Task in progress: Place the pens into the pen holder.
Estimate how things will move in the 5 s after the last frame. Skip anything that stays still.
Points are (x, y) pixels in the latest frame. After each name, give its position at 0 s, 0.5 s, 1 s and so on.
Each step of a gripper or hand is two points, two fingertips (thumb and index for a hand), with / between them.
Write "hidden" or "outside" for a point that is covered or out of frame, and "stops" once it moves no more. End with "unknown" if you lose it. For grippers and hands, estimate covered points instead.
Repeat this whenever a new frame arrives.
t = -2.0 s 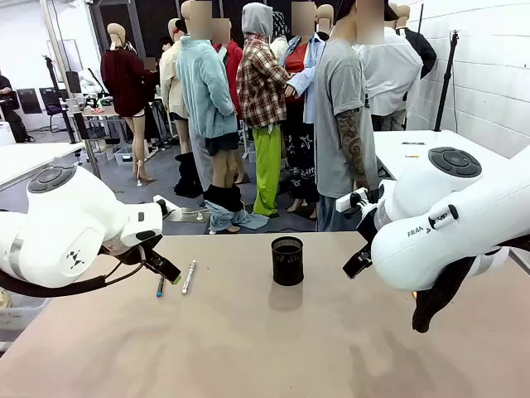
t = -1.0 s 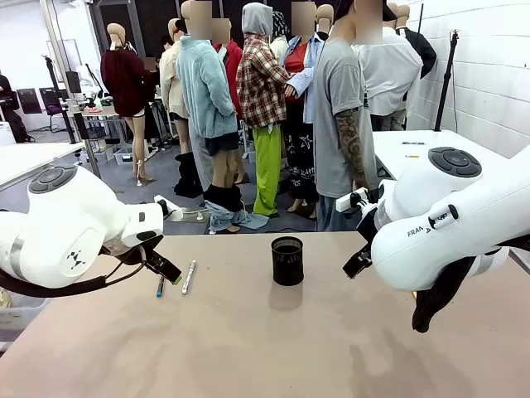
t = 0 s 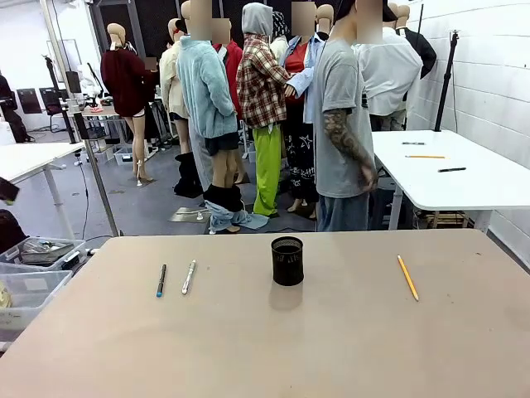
yellow pencil: (408, 278) (408, 278) (408, 278) (408, 278) (408, 278) (408, 278) (408, 278) (408, 278) (409, 278) (400, 272) (365, 231)
black pen: (452, 170) (452, 170) hidden hidden hidden hidden (396, 121) (393, 119) (384, 116) stops
hand on the left: (376, 182)/(372, 191) (416, 153)/(416, 159) (436, 153)/(441, 158) (447, 167)/(455, 169) (431, 130)/(436, 136) (416, 126)/(421, 132) (402, 122)/(407, 128) (402, 123)/(406, 129) (412, 132)/(416, 137) (414, 138)/(419, 141) (410, 130)/(416, 135)
hand on the right: outside outside outside outside (378, 137)/(375, 143) (385, 127)/(384, 134) (391, 118)/(394, 125) (395, 113)/(397, 120) (387, 114)/(389, 119) (381, 115)/(383, 120) (382, 114)/(385, 119)
robot's left gripper: (13, 199)/outside outside stops
robot's right gripper: outside outside/(501, 144) (448, 209)/(411, 223) (444, 218)/(408, 231) (438, 253)/(404, 261) (419, 259)/(387, 267) (428, 269)/(396, 275) (422, 274)/(396, 279) (412, 276)/(403, 277) (405, 277)/(403, 277) (370, 234)/(368, 235)

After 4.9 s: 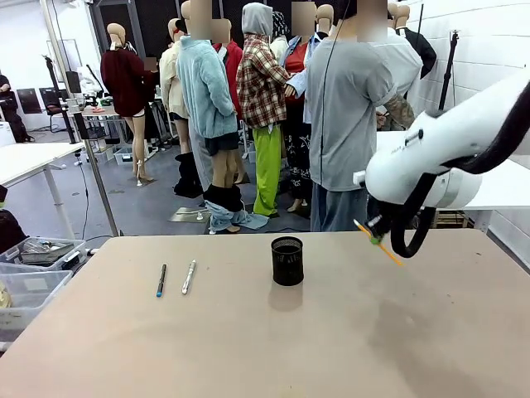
yellow pencil: (378, 242) (316, 188) (295, 207) (287, 213) (279, 212) (271, 212) (272, 221) (276, 223) (273, 250) stops
yellow pencil: hidden (425, 157) hidden (425, 157) (425, 157) (425, 157) (424, 155) hidden hidden hidden (387, 119)
hand on the left: (410, 130)/(416, 135) outside outside outside outside (427, 155)/(433, 157) (425, 154)/(432, 157) (417, 131)/(423, 135) outside outside (392, 116)/(397, 123)
hand on the right: (382, 114)/(385, 119) outside outside outside outside outside outside outside outside outside (390, 115)/(396, 122)
robot's right gripper: (378, 247)/(376, 248) (311, 183)/(309, 184) (294, 205)/(293, 205) (281, 211)/(280, 212) (276, 205)/(275, 206) (266, 205)/(265, 206) (267, 217)/(267, 217) (273, 221)/(272, 222) (275, 224)/(273, 226) (324, 217)/(317, 224) (460, 216)/(444, 224)

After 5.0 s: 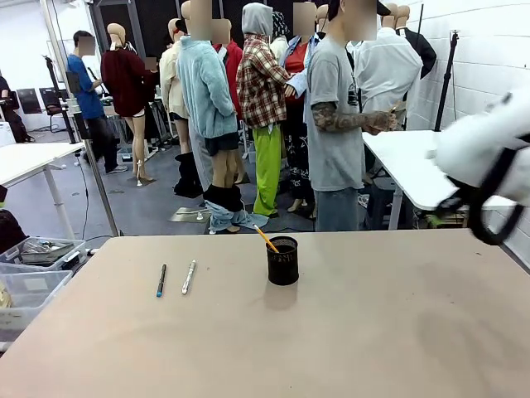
yellow pencil: (387, 119) (366, 128) (316, 132) (308, 135) (309, 139) (263, 144) (229, 148) (233, 149) (241, 150) (253, 152) (258, 153)
black pen: (388, 120) (365, 130) (316, 135) (307, 138) (309, 142) (265, 148) (232, 152) (235, 152) (242, 153) (253, 155) (258, 156)
grey pen: (388, 119) (366, 129) (316, 134) (308, 137) (310, 141) (265, 146) (231, 150) (234, 150) (243, 152) (254, 154) (260, 154)
hand on the left: (392, 116)/(397, 123) (368, 125)/(371, 132) (315, 127)/(320, 133) (306, 130)/(312, 136) (306, 135)/(312, 141) (264, 142)/(272, 149) (231, 148)/(243, 154) (234, 148)/(245, 155) (241, 148)/(252, 155) (254, 151)/(262, 159) (259, 152)/(266, 163)
hand on the right: (390, 115)/(396, 122) (364, 124)/(368, 133) (315, 127)/(308, 136) (306, 134)/(297, 143) (308, 140)/(299, 148) (274, 147)/(270, 160) (246, 153)/(244, 171) (245, 156)/(241, 175) (253, 157)/(249, 176) (275, 158)/(272, 176) (299, 159)/(296, 176)
robot's left gripper: outside outside (1, 201)/outside (96, 210)/(57, 208) (133, 226)/(95, 228) (139, 243)/(102, 248) (169, 259)/(136, 264) (175, 272)/(143, 277) (174, 283)/(144, 287) (169, 283)/(153, 285) (164, 284)/(159, 284)
robot's right gripper: (460, 216)/(444, 224) outside outside outside stops

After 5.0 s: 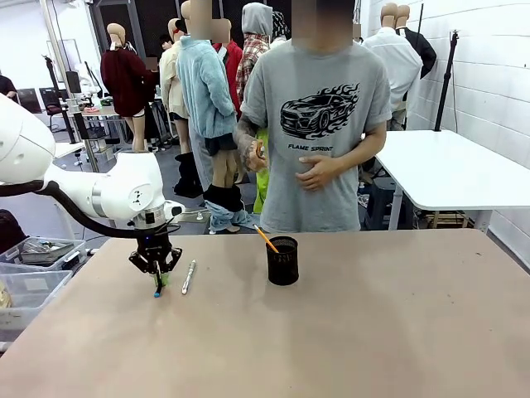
black pen with blue end: (160, 280) (154, 265) (165, 252) (183, 241) (139, 228) (96, 216) (129, 205) (181, 193) (206, 199) (251, 207) (273, 205)
yellow pencil: (258, 153) (257, 172) (265, 203) (276, 234) (274, 240) (274, 245) stops
black pen: (258, 156) (253, 169) (259, 197) (273, 232) (275, 244) (277, 254) stops
grey pen: (260, 154) (255, 172) (260, 201) (270, 232) (273, 245) (275, 255) stops
hand on the left: (259, 152)/(266, 163) (251, 166)/(250, 181) (259, 189)/(254, 205) (276, 216)/(270, 228) (270, 222)/(262, 233) (235, 205)/(233, 215) (204, 187)/(206, 196) outside outside (238, 231)/(235, 239) outside
hand on the right: (299, 159)/(296, 176) (291, 161)/(288, 177) (286, 163)/(285, 179) (287, 166)/(286, 182) (284, 168)/(282, 183) (295, 193)/(297, 206) (315, 221)/(321, 231) (321, 225)/(327, 235) (324, 226)/(328, 235) (335, 226)/(340, 235) (338, 226)/(343, 235)
robot's left gripper: (164, 284)/(159, 284) (155, 272)/(151, 272) (162, 257)/(159, 257) (190, 245)/(189, 244) (143, 233)/(145, 232) (66, 222)/(67, 221) (124, 211)/(126, 210) (196, 198)/(197, 198) (203, 204)/(204, 204) (256, 213)/(257, 213) (275, 213)/(276, 212)

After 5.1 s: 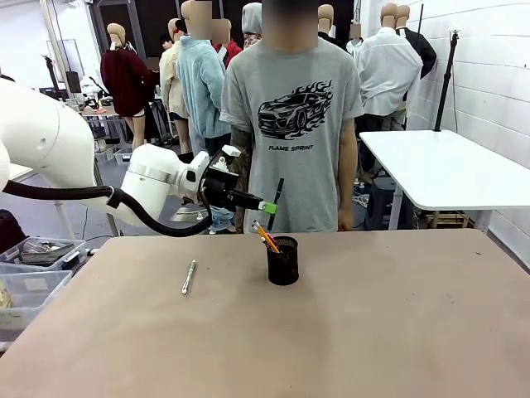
black pen with blue end: (276, 205) (279, 221) (283, 238) (286, 251) stops
robot's left gripper: (278, 210)/(279, 210) (290, 219)/(291, 218) (295, 224)/(296, 223) (291, 227)/(293, 223) (263, 196)/(264, 188) (197, 191)/(187, 183) (188, 228)/(168, 225) (199, 248)/(175, 246) (190, 266)/(165, 263) (197, 269)/(172, 267) (201, 274)/(177, 272)

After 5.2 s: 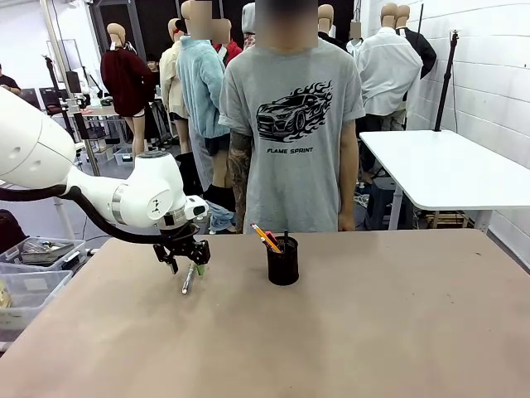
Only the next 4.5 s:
white pen: (189, 277) (188, 277) (193, 273) (207, 251) (229, 211) (257, 198) (277, 209) (286, 221) (290, 226) (291, 228)
robot's left gripper: (201, 274)/(178, 272) (195, 277)/(184, 276) (192, 278)/(188, 278) (211, 252)/(208, 252) (235, 211)/(233, 211) (258, 188)/(257, 187) (283, 221)/(282, 220) (288, 218)/(287, 217) (294, 229)/(293, 228) (294, 231)/(293, 229)

